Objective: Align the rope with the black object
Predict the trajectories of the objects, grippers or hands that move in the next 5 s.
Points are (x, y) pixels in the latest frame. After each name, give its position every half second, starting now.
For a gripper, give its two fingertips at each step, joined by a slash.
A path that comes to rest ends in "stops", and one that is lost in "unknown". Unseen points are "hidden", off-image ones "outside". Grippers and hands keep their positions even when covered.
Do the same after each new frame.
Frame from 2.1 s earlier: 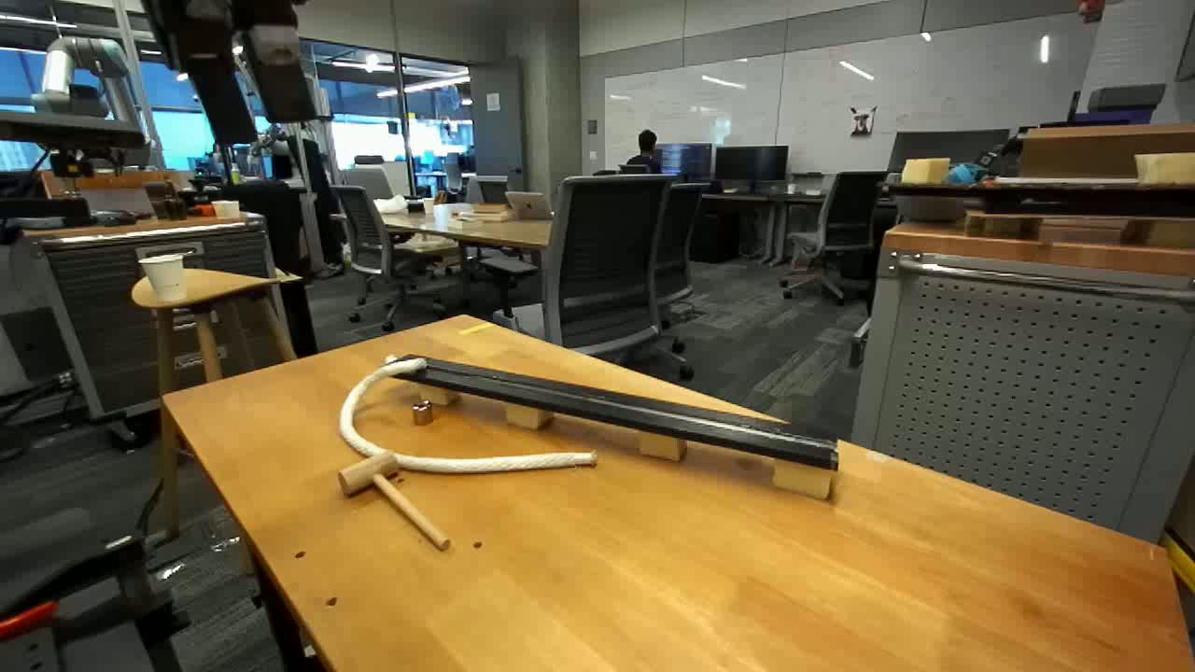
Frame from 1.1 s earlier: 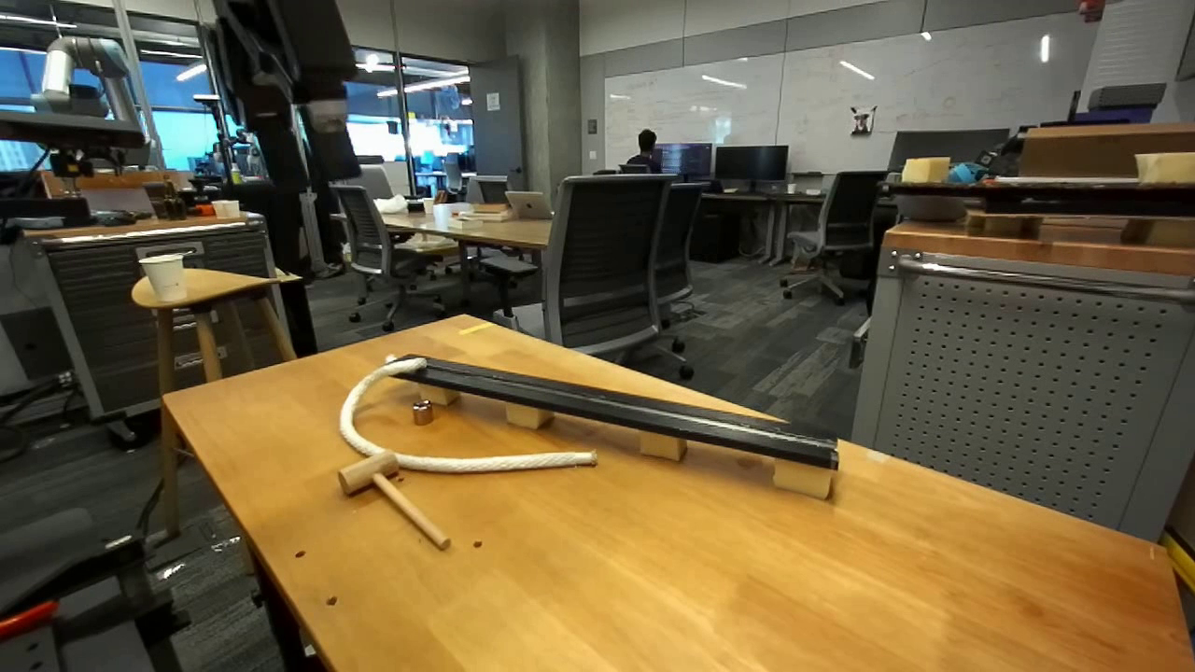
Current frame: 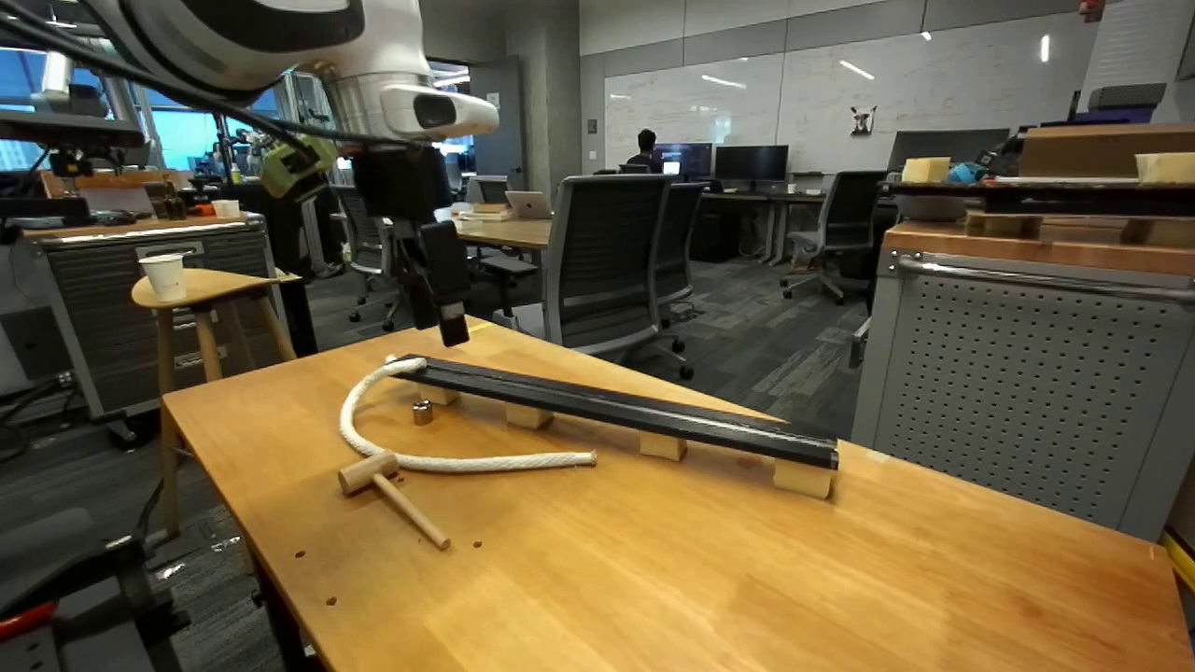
white rope: (441, 435) (441, 435) (441, 435) (441, 435) (440, 436) (439, 437) (437, 437) (451, 432) (479, 421) (516, 404) (556, 390)
gripper: (459, 342)/(430, 328) (475, 387)/(451, 367) (504, 415)/(484, 393) (530, 437)/(511, 412) (539, 458)/(523, 429) (539, 473)/(528, 443) (536, 470)/(533, 458) (543, 460)/(542, 456) (588, 429)/(587, 425) (621, 374)/(619, 371) (665, 355)/(663, 352)

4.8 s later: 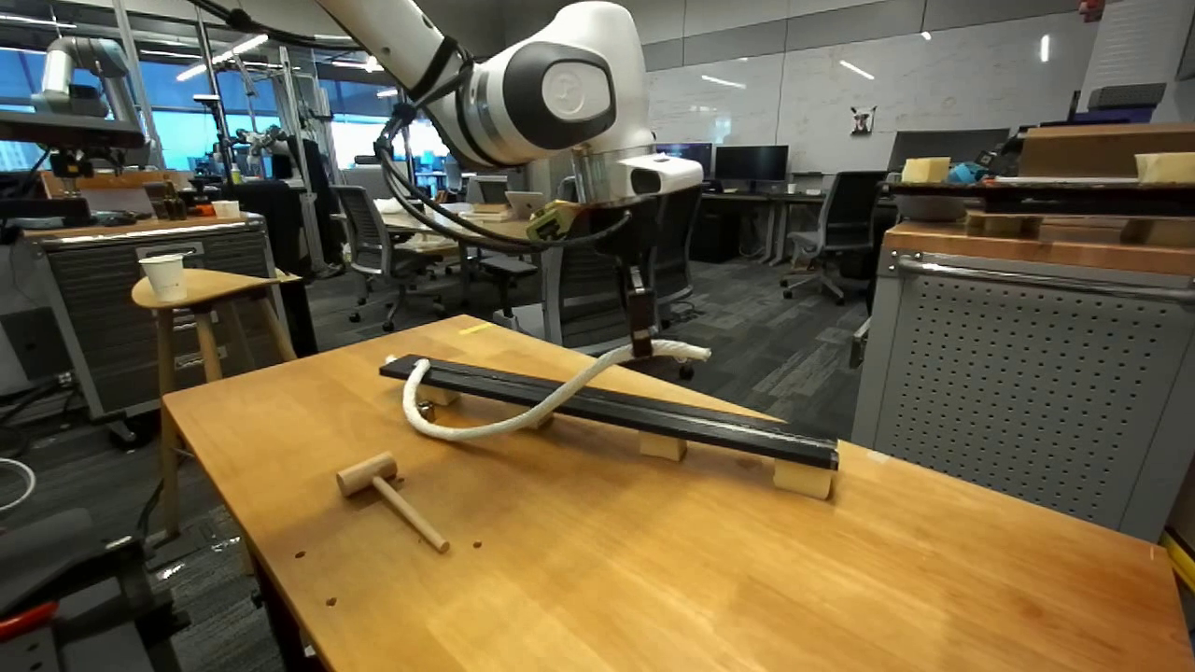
white rope: (540, 392) (580, 387) (588, 382) (590, 390) (601, 398) (609, 400) (615, 401) (620, 401) stops
gripper: (645, 356)/(643, 353) (688, 363)/(687, 360) (698, 358)/(697, 356) (695, 368)/(694, 365) (714, 400)/(713, 397) (746, 386)/(746, 384) (745, 401)/(745, 399) (752, 426)/(752, 423) (757, 427)/(757, 424) (765, 422)/(765, 419) (767, 428)/(767, 425)

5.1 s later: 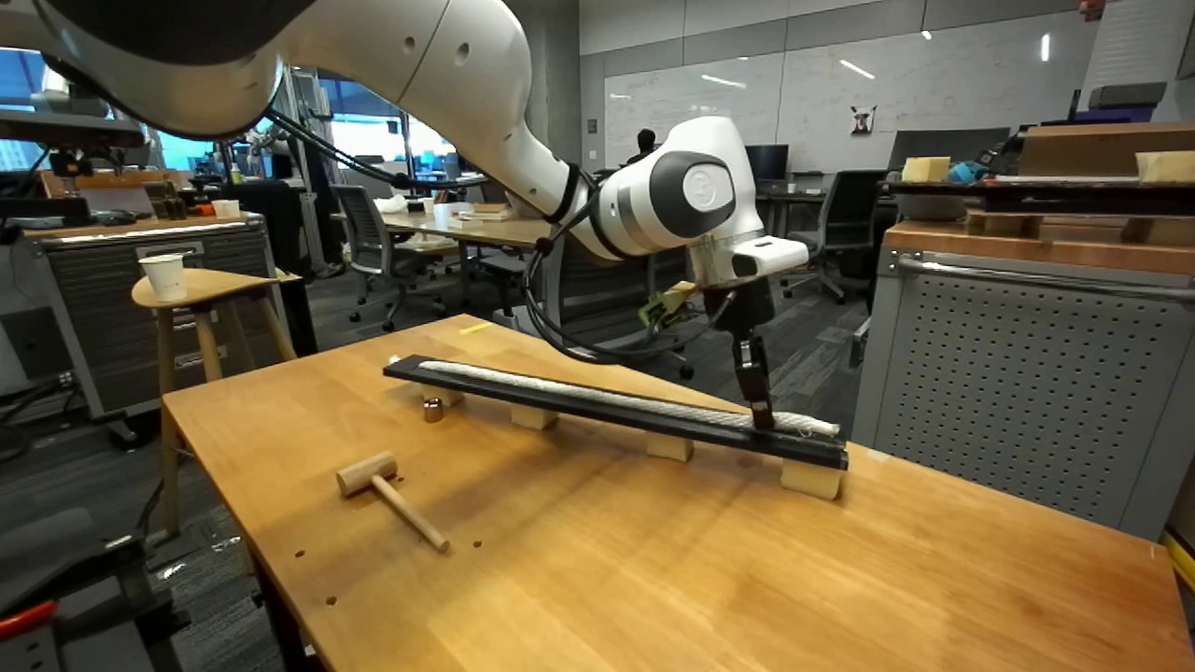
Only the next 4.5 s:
gripper: (768, 428)/(768, 425) (771, 433)/(771, 430) (773, 440)/(771, 427) (773, 441)/(767, 415) (776, 441)/(770, 417) (787, 413)/(778, 388) (792, 321)/(763, 308) (742, 264)/(695, 262) (668, 259)/(606, 258) (628, 226)/(546, 228)

